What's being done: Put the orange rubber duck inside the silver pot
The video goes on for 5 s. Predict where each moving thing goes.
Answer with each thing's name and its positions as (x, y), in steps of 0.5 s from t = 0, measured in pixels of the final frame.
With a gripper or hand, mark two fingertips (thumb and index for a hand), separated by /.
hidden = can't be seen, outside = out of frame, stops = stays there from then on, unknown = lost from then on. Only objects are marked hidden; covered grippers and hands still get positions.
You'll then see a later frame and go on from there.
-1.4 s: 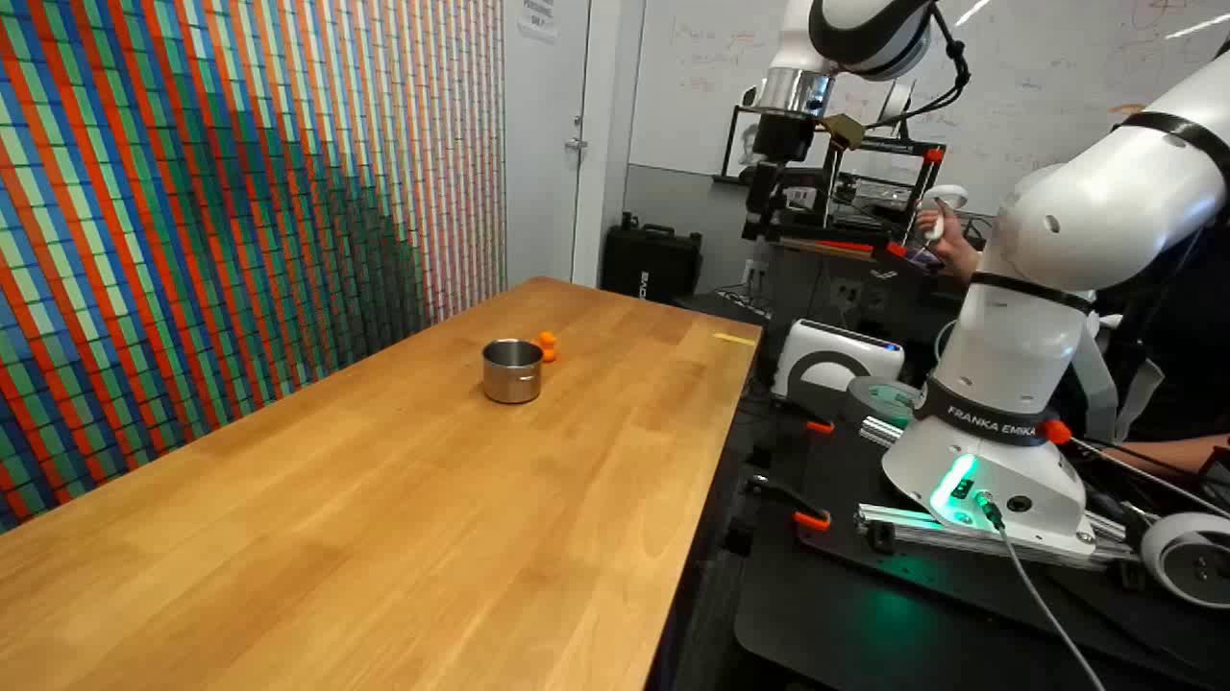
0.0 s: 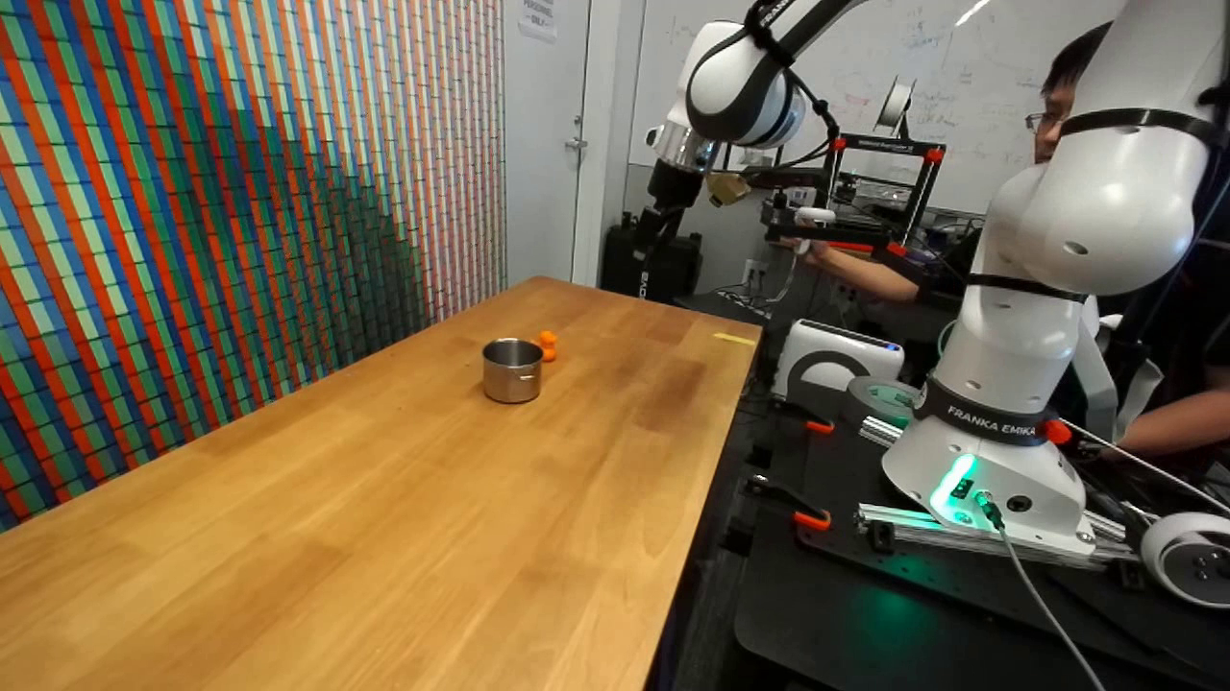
orange rubber duck: (546, 347) (546, 347) (546, 347) (546, 347) (546, 347) (546, 347) (546, 347) (546, 347) (538, 336) (526, 313) (524, 307)
human hand: (813, 242)/(799, 250) (803, 240)/(790, 249) (792, 239)/(780, 248) (804, 241)/(790, 249) (830, 245)/(812, 250) (835, 249)/(816, 254) (816, 253)/(799, 260) (806, 253)/(792, 261) (821, 227)/(806, 235) (846, 214)/(828, 221) (846, 231)/(825, 237)
gripper: (653, 262)/(636, 273) (584, 305)/(564, 320) (547, 335)/(524, 352) (536, 325)/(511, 337) (531, 315)/(505, 324) (566, 327)/(541, 337) (566, 333)/(544, 348) (555, 340)/(538, 355) (549, 349)/(540, 358) (534, 315)/(524, 321) (537, 310)/(525, 313)

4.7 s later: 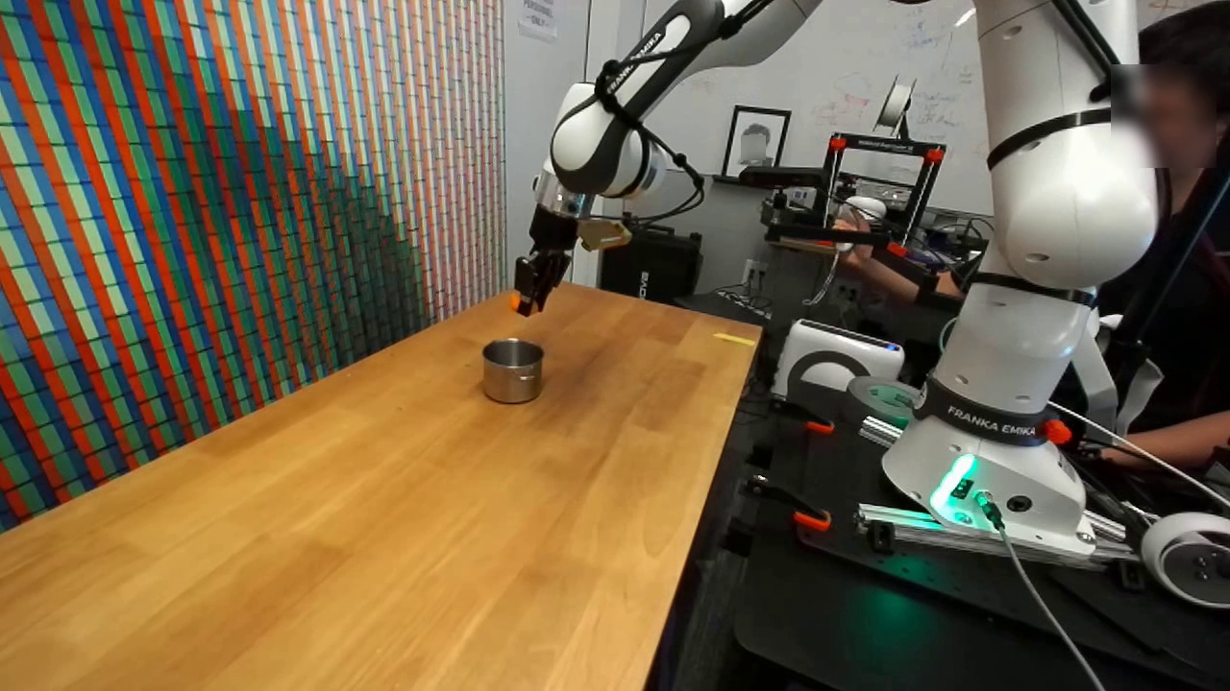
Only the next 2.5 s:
orange rubber duck: (521, 301) (526, 312) (528, 343) (523, 369) stops
human hand: (857, 217)/(838, 225) (836, 244)/(813, 248) (822, 242)/(801, 248) (837, 201)/(816, 210) (873, 188)/(849, 196) (921, 177)/(896, 189)
gripper: (535, 310)/(524, 315) (542, 322)/(529, 326) (541, 347)/(527, 350) (540, 332)/(511, 338) (541, 288)/(513, 293) (590, 259)/(569, 259)

